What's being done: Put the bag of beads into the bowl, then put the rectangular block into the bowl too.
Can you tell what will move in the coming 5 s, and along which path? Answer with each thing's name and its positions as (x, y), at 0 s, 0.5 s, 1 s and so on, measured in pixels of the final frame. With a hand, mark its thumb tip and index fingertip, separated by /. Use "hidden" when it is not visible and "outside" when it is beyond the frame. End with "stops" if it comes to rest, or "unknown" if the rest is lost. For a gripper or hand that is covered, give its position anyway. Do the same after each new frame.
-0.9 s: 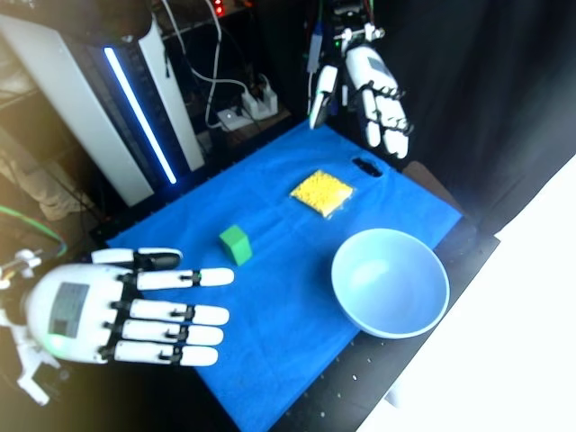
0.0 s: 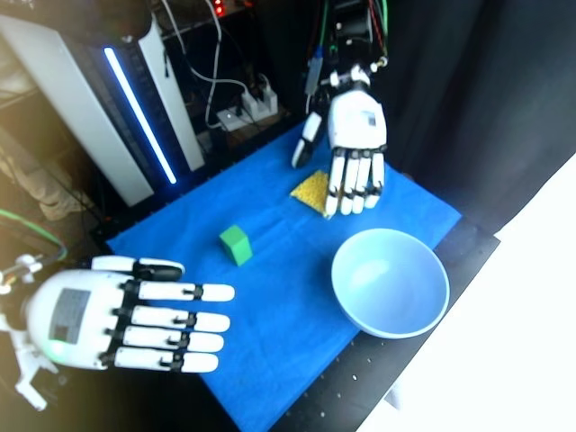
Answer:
bag of yellow beads: (321, 193) (339, 170) (356, 147) (373, 241) (383, 298) stops
left robot hand: (181, 273)/(233, 293) (182, 272)/(235, 292) (184, 271)/(237, 291) (191, 268)/(242, 288) (197, 260)/(246, 279) (200, 248)/(249, 253) (212, 238)/(261, 231) (227, 238)/(273, 230) (230, 245)/(260, 236) (231, 244)/(257, 236) (292, 239)/(329, 230)
right robot hand: (295, 166)/(328, 216) (324, 153)/(348, 188) (353, 139)/(367, 159) (371, 197)/(423, 243) (363, 208)/(437, 256) (324, 157)/(390, 179) (298, 135)/(359, 150) (288, 137)/(350, 153) (289, 140)/(349, 157) (285, 141)/(346, 159) (284, 144)/(341, 164)

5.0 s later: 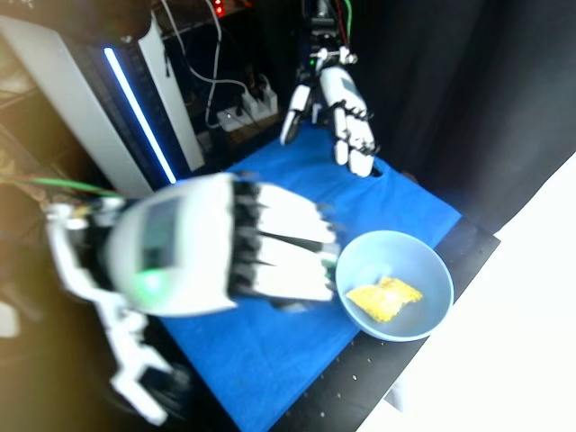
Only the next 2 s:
bag of yellow beads: (383, 298) (383, 298) (387, 288) stops
left robot hand: (292, 239)/(329, 230) (407, 239)/(441, 230) (421, 213)/(492, 164) (305, 188)/(348, 145) (138, 182)/(117, 163)
right robot hand: (284, 144)/(341, 164) (284, 145)/(344, 163) (283, 142)/(344, 160) (285, 108)/(347, 112) (291, 53)/(328, 18)

